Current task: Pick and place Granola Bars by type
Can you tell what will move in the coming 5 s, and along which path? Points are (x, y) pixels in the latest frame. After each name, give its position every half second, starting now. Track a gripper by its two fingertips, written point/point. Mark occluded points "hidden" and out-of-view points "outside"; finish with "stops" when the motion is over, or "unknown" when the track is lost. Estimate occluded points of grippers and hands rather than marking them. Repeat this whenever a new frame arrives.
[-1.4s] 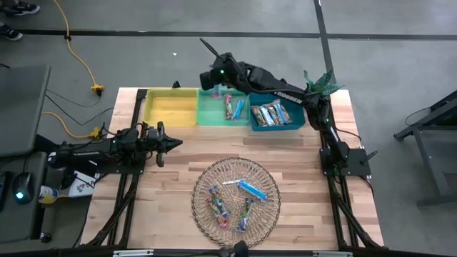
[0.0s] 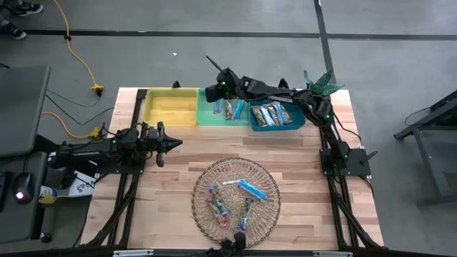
small blue granola bar: (217, 105) (223, 106) (228, 107) (233, 108) (233, 108) (233, 108) hidden hidden (233, 108) stops
robot's right gripper: (213, 91)/(217, 90) (229, 96)/(234, 95) (229, 96)/(234, 95) (229, 98)/(234, 97) (217, 98)/(223, 95) (198, 118)/(201, 113) (198, 154)/(199, 146) (203, 183)/(205, 174) (205, 201)/(209, 193) (182, 212)/(184, 202) (171, 201)/(174, 190)

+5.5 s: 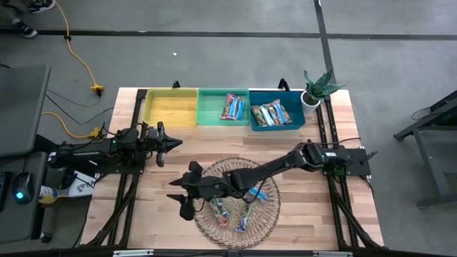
red-ended granola bar: (217, 212) (217, 212) (217, 212) (220, 222) (221, 229) (221, 230) hidden (221, 230) (221, 230) (216, 230) (216, 230)
robot's right gripper: (167, 195)/(170, 185) (168, 205)/(170, 195) (190, 198)/(194, 190) (209, 211)/(214, 204) (209, 210)/(214, 203) (223, 222)/(228, 214) (218, 236)/(224, 229) (217, 231)/(223, 223) (218, 228)/(227, 219) (212, 227)/(221, 219) (213, 228)/(220, 221)

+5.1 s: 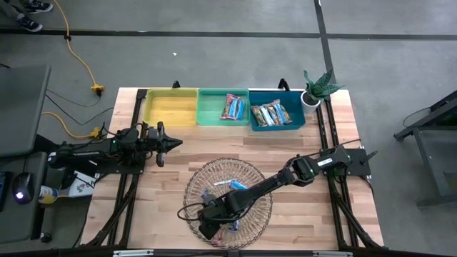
long bright blue granola bar: (243, 189) (243, 189) (243, 189) (243, 189) (243, 189) (243, 189) (243, 189) (242, 188) (237, 188) (231, 187) (231, 187)
round wicker basket: (228, 203) (228, 203) (228, 203) (228, 203) (228, 203) (228, 203) (228, 203) (226, 204) (222, 204) (218, 205) (218, 205)
green and blue granola bar: (215, 203) (215, 203) (215, 203) (215, 203) (215, 203) (215, 203) (215, 203) (214, 204) (210, 206) (206, 208) (206, 208)
robot's right gripper: (214, 228)/(220, 221) (214, 227)/(219, 223) (210, 222)/(214, 218) (208, 226)/(214, 218) (207, 224)/(215, 215) (208, 223)/(216, 214) (209, 229)/(218, 220) (210, 230)/(217, 223) (212, 229)/(216, 225) (212, 230)/(212, 230) (206, 223)/(206, 223)

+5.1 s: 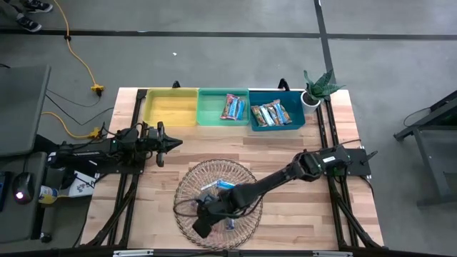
red-ended granola bar: hidden hidden (197, 152) (195, 115) (206, 86) (223, 87) (235, 106) stops
robot's right gripper: (204, 219)/(204, 218) (196, 187)/(196, 187) (196, 147)/(196, 147) (194, 122)/(194, 122) (204, 89)/(204, 89) (224, 82)/(224, 82) (234, 100)/(234, 100) (233, 102)/(233, 102) (229, 103)/(232, 102) (206, 89)/(209, 86) (223, 94)/(224, 88)

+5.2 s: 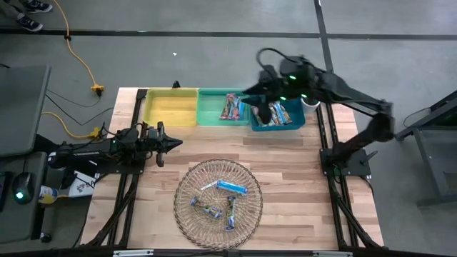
robot's right gripper: (239, 100)/(240, 93) (257, 139)/(257, 132) (257, 169)/(255, 162) (251, 184)/(250, 177) (238, 194)/(237, 187) (230, 185)/(230, 177) (231, 187)/(233, 174) (229, 188)/(230, 176) (234, 193)/(235, 180) (234, 195)/(237, 184) (238, 194)/(241, 184)

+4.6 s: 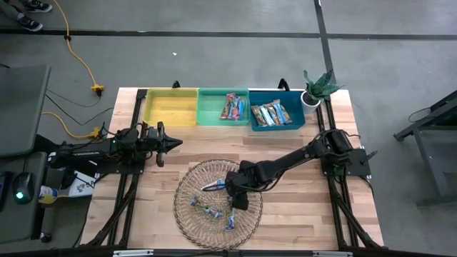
long bright blue granola bar: (231, 187) (231, 187) (231, 187) (230, 187) (228, 187) (212, 167) (192, 141) (172, 116) (174, 109) (175, 102) (177, 96)
robot's right gripper: (235, 195)/(237, 183) (240, 195)/(243, 184) (239, 196)/(241, 186) (239, 193)/(241, 187) (237, 192)/(238, 188) (226, 191)/(227, 187) (200, 172)/(201, 168) (181, 129)/(183, 125) (180, 98)/(182, 94) (175, 106)/(176, 104) (182, 105)/(183, 102)

